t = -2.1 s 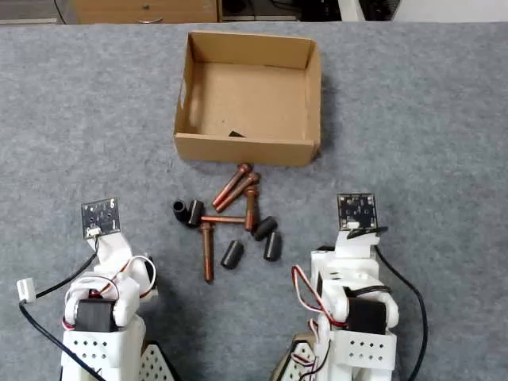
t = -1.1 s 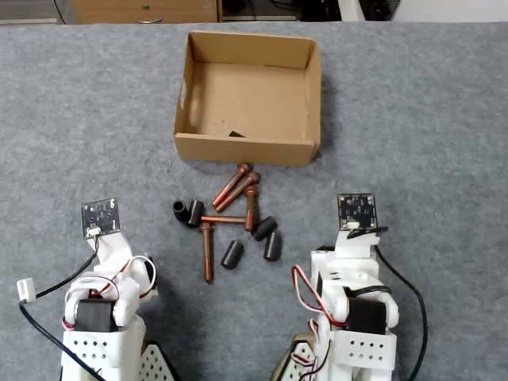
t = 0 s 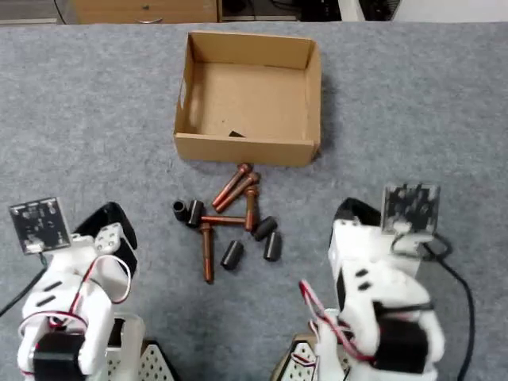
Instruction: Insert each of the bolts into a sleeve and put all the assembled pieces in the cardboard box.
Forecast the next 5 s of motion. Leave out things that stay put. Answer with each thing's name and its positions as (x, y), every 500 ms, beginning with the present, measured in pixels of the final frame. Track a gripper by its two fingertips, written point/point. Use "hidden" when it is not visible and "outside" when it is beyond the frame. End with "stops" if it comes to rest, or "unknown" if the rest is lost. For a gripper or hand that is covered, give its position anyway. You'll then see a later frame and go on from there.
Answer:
black sleeve: (272, 246) (272, 246) (272, 246) hidden (272, 246) (272, 246) (272, 245) (270, 237) (266, 223) (261, 208) (330, 193)
copper bolt: (251, 208) (251, 208) (251, 208) (251, 208) (251, 208) (251, 208) hidden hidden hidden (240, 208) (240, 208)
left gripper: (110, 203)/(117, 205) (108, 203)/(116, 204) (106, 215)/(114, 214) (107, 223)/(114, 221) (104, 223)/(112, 220) (107, 223)/(115, 219) (110, 222)/(118, 219) (114, 226)/(122, 222) (116, 228)/(124, 225) (118, 230)/(125, 227) (145, 227)/(158, 225)
right gripper: (347, 199)/(354, 199) (324, 201)/(334, 201) (281, 225)/(297, 224) (273, 236)/(296, 237) (265, 234)/(290, 235) (262, 234)/(289, 235) (263, 239)/(287, 239) (263, 237)/(280, 237) (258, 223)/(274, 223) (254, 209)/(269, 209) (318, 190)/(339, 196)

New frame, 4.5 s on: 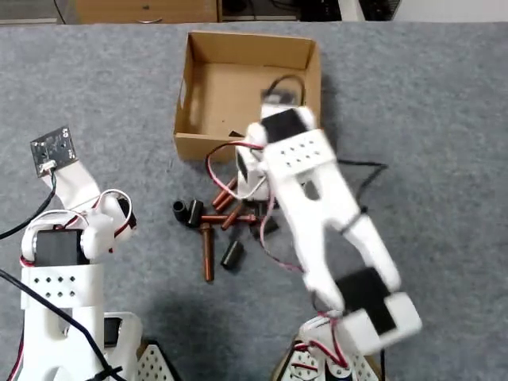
black sleeve: (261, 208) (330, 193) (398, 178) (455, 165) (461, 160) (462, 157) (452, 154) (443, 150) (379, 150) (310, 170) (286, 214)
copper bolt: (208, 252) (208, 252) (208, 252) (208, 252) (208, 252) (208, 252) (209, 233) (210, 214) (183, 191) (162, 180) (177, 189)
left gripper: (118, 230)/(125, 227) (145, 227)/(158, 225) (173, 225)/(191, 224) (195, 224)/(217, 224) (194, 233)/(221, 230) (197, 237)/(215, 236) (199, 218)/(215, 218) (202, 200)/(215, 199) (172, 173)/(185, 171) (146, 158)/(161, 155) (159, 169)/(176, 167)
right gripper: (254, 209)/(269, 209) (318, 190)/(339, 196) (383, 172)/(408, 183) (436, 156)/(465, 171) (444, 150)/(471, 166) (445, 148)/(472, 164) (436, 145)/(463, 160) (426, 142)/(453, 156) (364, 146)/(391, 152) (296, 169)/(323, 165) (273, 213)/(299, 206)

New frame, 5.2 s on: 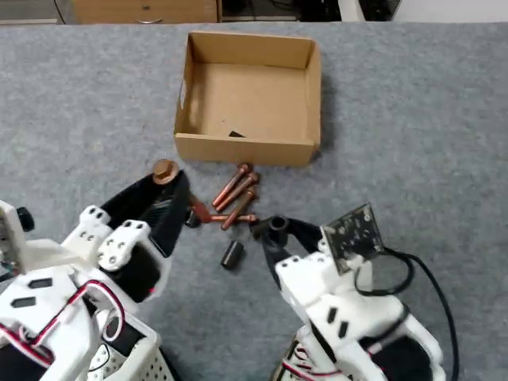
black sleeve: (277, 231) (251, 238) (231, 245) (230, 245) (235, 242) (264, 211) (292, 138) hidden hidden hidden (291, 116)
copper bolt: (183, 193) (205, 198) (222, 204) (224, 218) (235, 239) (264, 208) (292, 137) (286, 96) (285, 95) (287, 107) (290, 118)
left gripper: (164, 174)/(183, 172) (188, 177)/(207, 179) (207, 182)/(227, 186) (209, 195)/(231, 202) (211, 215)/(245, 231) (178, 211)/(214, 222) (154, 230)/(161, 232) stops
right gripper: (264, 230)/(289, 222) (240, 238)/(262, 225) (221, 245)/(241, 227) (220, 245)/(240, 229) (225, 240)/(246, 225) (251, 201)/(277, 194) (278, 127)/(307, 127) (274, 86)/(298, 86) (278, 83)/(296, 83) (284, 78)/(305, 78) (289, 72)/(315, 72)

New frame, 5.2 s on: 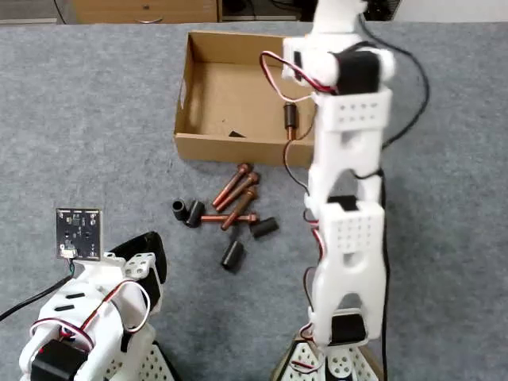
right gripper: (291, 70)/(319, 70) (314, 31)/(334, 28) (302, 90)/(313, 81) (280, 174)/(283, 158) (264, 233)/(260, 213) (263, 240)/(256, 220) (264, 239)/(256, 218) (267, 234)/(259, 215) (270, 227)/(264, 212) (286, 186)/(286, 172) (333, 129)/(348, 119)

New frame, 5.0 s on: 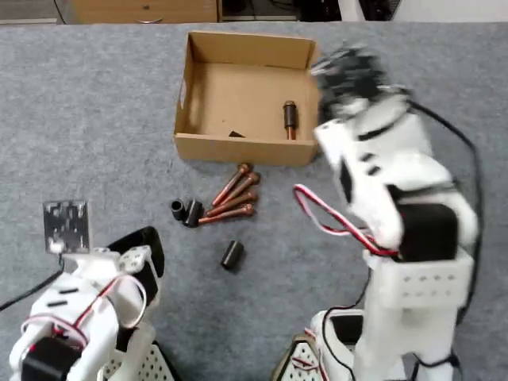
black sleeve: hidden (443, 118) (442, 132) (456, 139) (444, 148) (442, 151) (440, 154) (438, 157) (435, 159) (416, 155) (380, 147)
left gripper: (147, 227)/(154, 229) (158, 198)/(166, 201) (173, 203)/(183, 213) (185, 202)/(194, 219) (209, 199)/(216, 216) (217, 199)/(224, 215) (226, 199)/(231, 214) (233, 199)/(238, 212) (236, 199)/(240, 210) (229, 188)/(234, 197) (197, 170)/(205, 175)
right gripper: (333, 129)/(348, 119) (424, 114)/(457, 125) (425, 126)/(455, 140) (437, 133)/(464, 147) (429, 143)/(453, 155) (427, 146)/(451, 158) (425, 149)/(449, 160) (423, 152)/(446, 163) (421, 155)/(444, 166) (401, 151)/(425, 160) (366, 145)/(391, 151)

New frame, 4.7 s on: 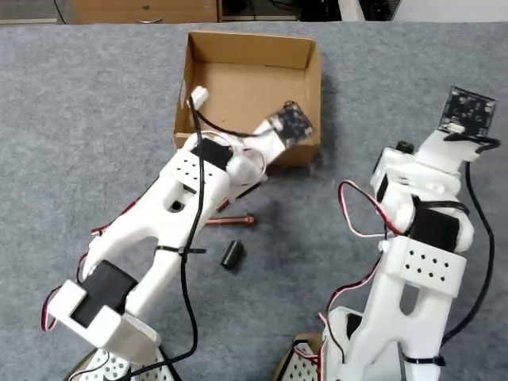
black sleeve: (403, 152) (365, 144) (327, 137) (264, 164) (264, 187) (264, 227) (270, 238) (266, 241) stops
copper bolt: hidden hidden (144, 163) (119, 167) (113, 181) (170, 179) (195, 175) (212, 174) (231, 177) (249, 182) (262, 190)
left gripper: (223, 180)/(229, 189) (179, 163)/(189, 166) (136, 145)/(148, 143) (104, 143)/(117, 140) (94, 161)/(109, 157) (156, 155)/(171, 156) (179, 151)/(197, 150) (195, 149)/(213, 149) (215, 152)/(233, 153) (235, 157)/(253, 158) (248, 164)/(266, 165)
right gripper: (389, 148)/(414, 156) (351, 143)/(376, 147) (314, 137)/(339, 138) (253, 167)/(275, 160) (250, 193)/(274, 184) (252, 229)/(276, 217) (257, 239)/(281, 231) (254, 242)/(277, 234) stops

